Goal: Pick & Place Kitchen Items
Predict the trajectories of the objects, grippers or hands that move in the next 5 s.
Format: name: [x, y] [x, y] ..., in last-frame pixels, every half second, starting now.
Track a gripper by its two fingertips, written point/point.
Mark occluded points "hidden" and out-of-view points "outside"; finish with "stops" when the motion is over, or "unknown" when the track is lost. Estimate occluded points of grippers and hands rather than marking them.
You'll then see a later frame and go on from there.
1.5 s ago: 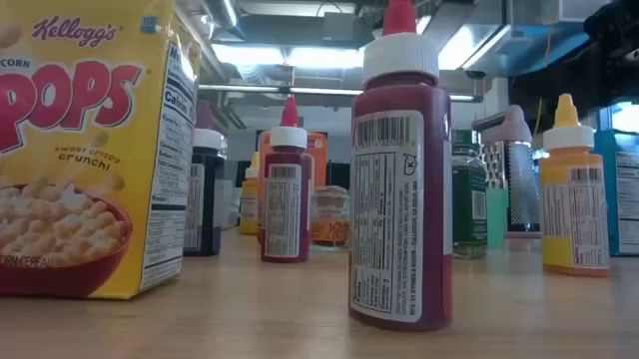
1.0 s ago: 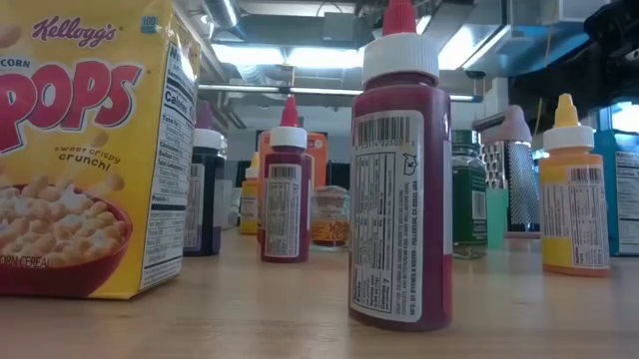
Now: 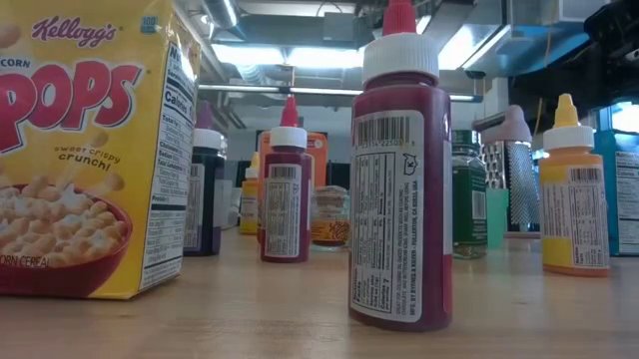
black robot gripper: [559, 112]/[601, 108] [559, 112]/[601, 108] [559, 112]/[601, 108] [558, 99]/[599, 97] [555, 78]/[595, 80] [555, 26]/[584, 12] outside outside outside outside outside

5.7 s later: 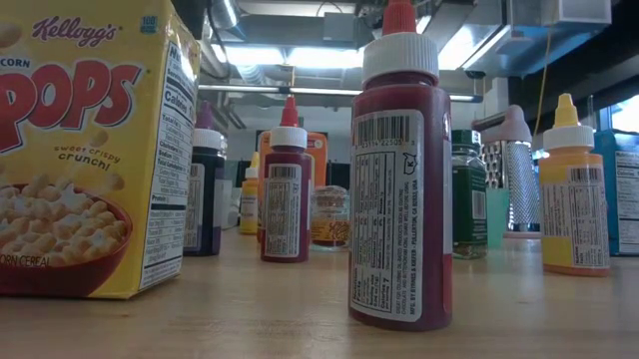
black robot gripper: [100, 95]/[155, 95] [100, 98]/[155, 98] [100, 98]/[155, 98] [100, 102]/[155, 102] [92, 135]/[148, 135] [90, 148]/[145, 148] [88, 162]/[142, 162] [87, 168]/[140, 168] [85, 173]/[139, 173] stops

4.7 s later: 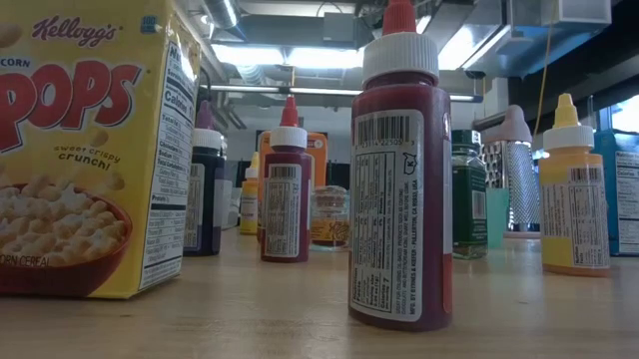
black robot gripper: [85, 175]/[138, 175] [85, 175]/[138, 175] [85, 170]/[138, 170] [94, 151]/[144, 151] [118, 136]/[163, 136] [129, 144]/[174, 144] [130, 161]/[175, 161] [129, 177]/[173, 177] [128, 184]/[172, 184] [128, 190]/[172, 190] [128, 191]/[172, 191]

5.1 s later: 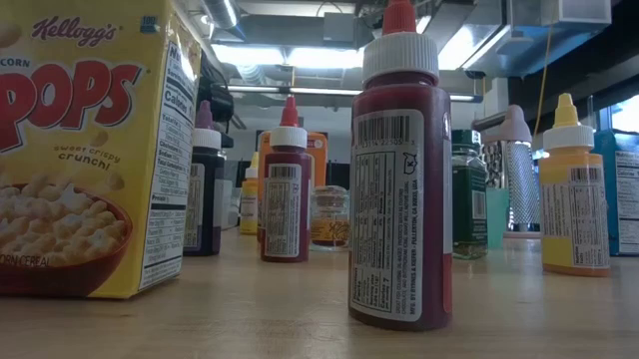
black robot gripper: [128, 191]/[172, 191] [135, 191]/[165, 191] [135, 181]/[165, 181] [135, 172]/[165, 172] [126, 136]/[156, 136] [108, 88]/[138, 88] [95, 57]/[125, 57] [90, 51]/[120, 51] [92, 59]/[122, 59] [95, 70]/[125, 70] [95, 72]/[125, 72]

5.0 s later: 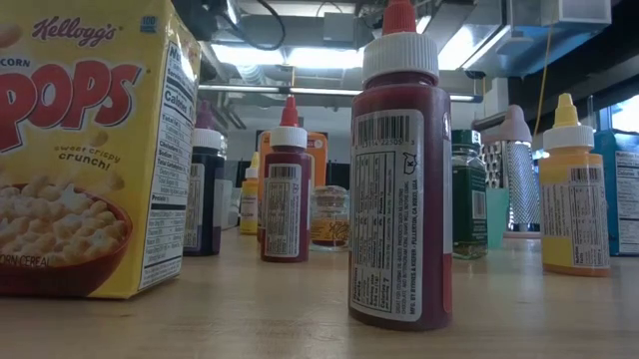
small blue cereal box: hidden hidden hidden hidden hidden hidden hidden [290, 3] [308, 9] [323, 7] [326, 6]
black robot gripper: [95, 72]/[125, 72] [95, 72]/[125, 72] [98, 75]/[128, 75] [103, 86]/[133, 86] [108, 89]/[138, 89] outside outside outside outside outside outside

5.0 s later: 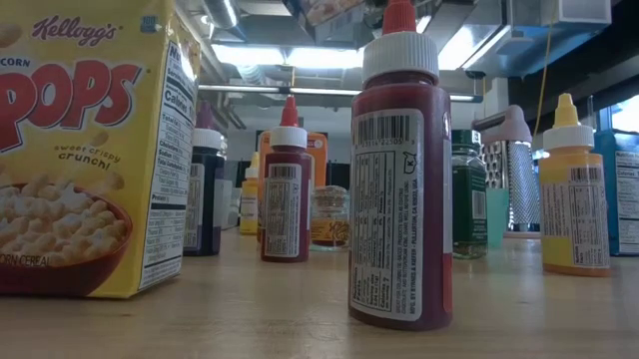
small blue cereal box: [326, 6] [324, 6] [323, 7] [323, 7] [323, 6] [323, 6] [323, 5] hidden [413, 8] [440, 12] [472, 17]

